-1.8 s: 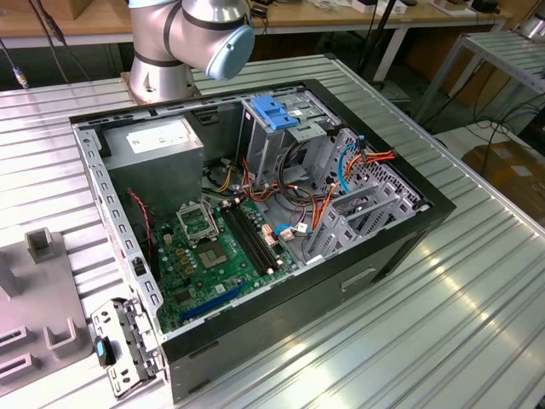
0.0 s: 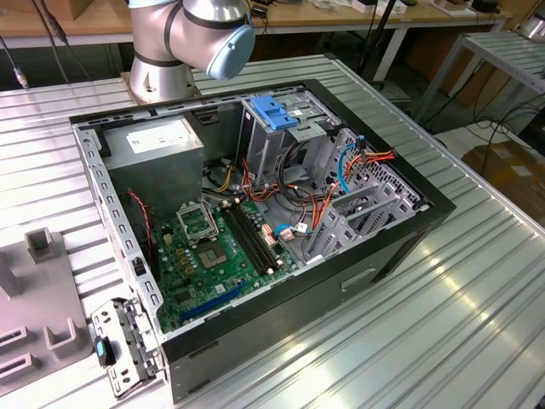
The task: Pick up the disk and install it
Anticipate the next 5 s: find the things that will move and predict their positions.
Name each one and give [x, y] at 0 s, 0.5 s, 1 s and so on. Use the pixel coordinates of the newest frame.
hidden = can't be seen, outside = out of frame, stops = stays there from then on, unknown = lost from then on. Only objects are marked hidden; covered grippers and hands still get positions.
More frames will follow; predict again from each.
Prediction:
hard disk in blue caddy: hidden hidden hidden hidden [2, 122] [3, 118] [4, 113] [6, 109] [7, 103] [8, 98] [9, 94]

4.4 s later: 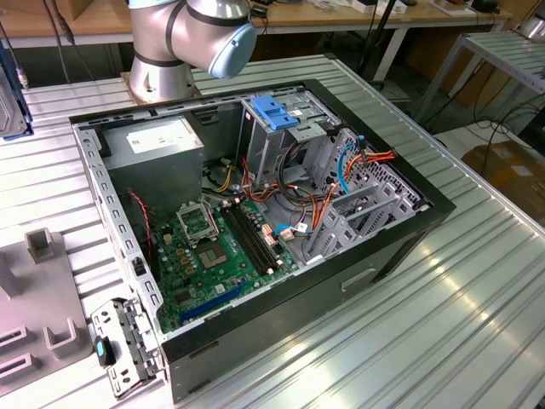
hard disk in blue caddy: [8, 99] [9, 95] [9, 91] [10, 87] [11, 84] stops

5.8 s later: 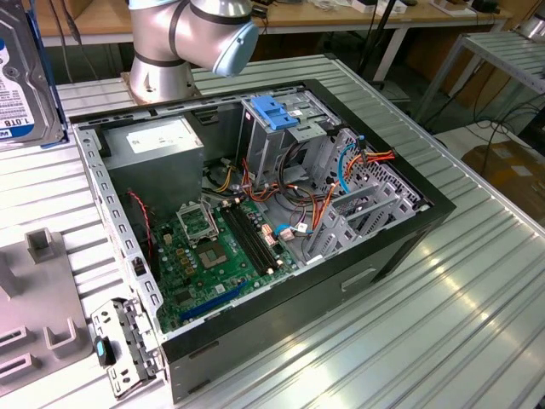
hard disk in blue caddy: [18, 80] [21, 78] [25, 77] [27, 76] [29, 76] [32, 76] [35, 75] [39, 75] [43, 75] [49, 74] [57, 73]

